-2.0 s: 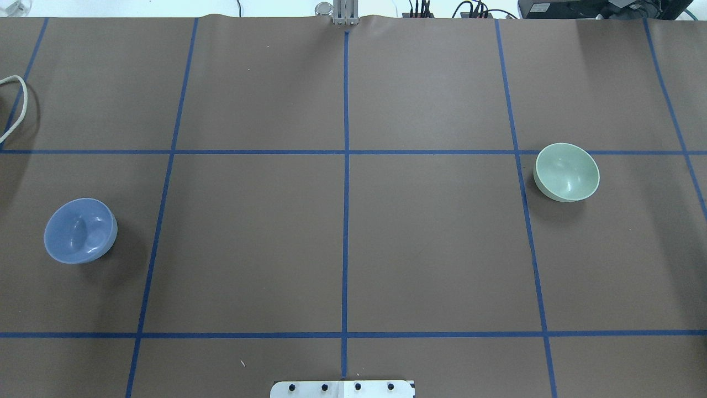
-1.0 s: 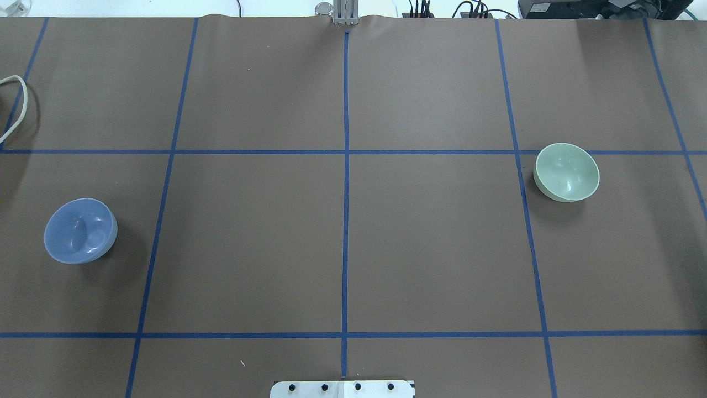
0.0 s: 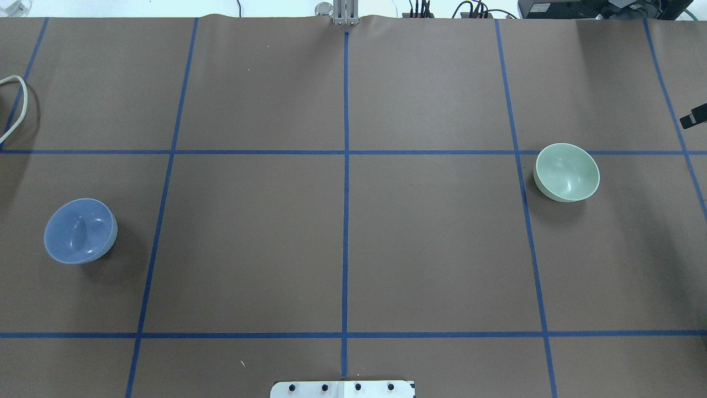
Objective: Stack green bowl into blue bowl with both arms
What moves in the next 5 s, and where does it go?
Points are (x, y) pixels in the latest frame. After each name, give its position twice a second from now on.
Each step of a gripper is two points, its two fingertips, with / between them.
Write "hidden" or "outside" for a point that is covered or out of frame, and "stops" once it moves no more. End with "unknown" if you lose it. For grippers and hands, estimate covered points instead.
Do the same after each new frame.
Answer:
blue bowl: (81, 231) (81, 231) (81, 231) (81, 231) (81, 232) (89, 231) (134, 219) (242, 193) (311, 189) (346, 201) (349, 206)
robot's left gripper: outside outside/(31, 162) (27, 198)/(61, 211) (41, 219)/(62, 229) (50, 222)/(61, 227) (60, 225)/(61, 225) (96, 206)/(97, 206) (206, 178)/(207, 178) (294, 189)/(295, 189) (316, 203)/(317, 203) (318, 206)/(320, 206)
robot's right gripper: (684, 123)/outside (647, 131)/(687, 122) (642, 134)/(681, 125) stops

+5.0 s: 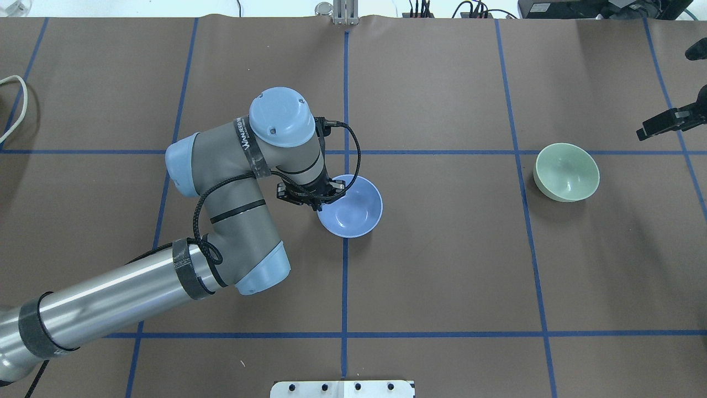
green bowl: (567, 172) (567, 172) (567, 172) (567, 172) (567, 172) (567, 172) (567, 172) (564, 168) (559, 163) (545, 157) (470, 149)
robot's left gripper: (318, 206)/(320, 206) (309, 198)/(330, 198) (237, 161)/(279, 159) (81, 133)/(122, 140) outside outside outside outside outside outside outside
robot's right gripper: (641, 135)/(680, 126) (641, 135)/(680, 126) (638, 137)/(677, 128) (628, 142)/(666, 132) (616, 145)/(653, 134) (581, 150)/(616, 138) (574, 160)/(602, 149) (583, 164)/(598, 158) (587, 162)/(589, 161) (578, 148)/(579, 147) (524, 127)/(526, 127)

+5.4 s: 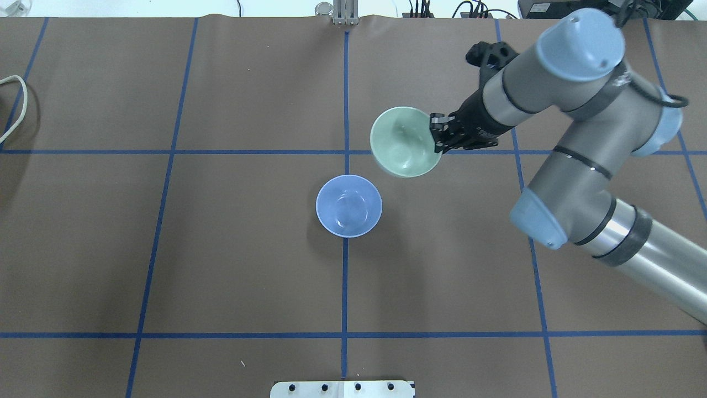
green bowl: (405, 142) (377, 172) (348, 203) stops
robot's right gripper: (434, 150)/(436, 150) (375, 191)/(377, 192) (380, 208)/(382, 208) (380, 208)/(382, 208) (377, 208)/(379, 208) (379, 210)/(383, 211) (368, 195)/(405, 200) (430, 139)/(471, 141) (564, 79)/(607, 74) outside outside

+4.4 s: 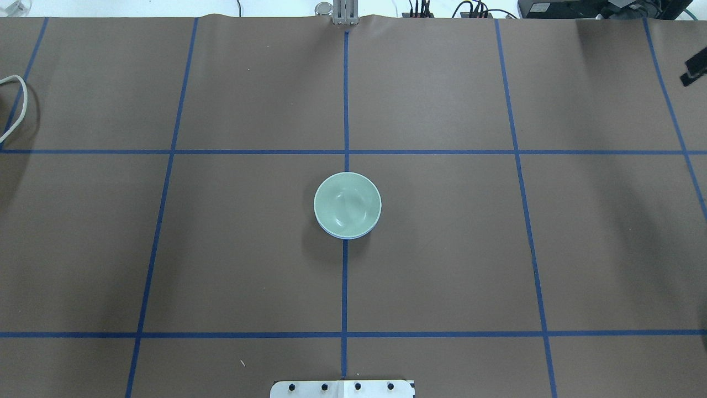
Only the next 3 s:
robot's right gripper: (688, 84)/outside outside outside stops

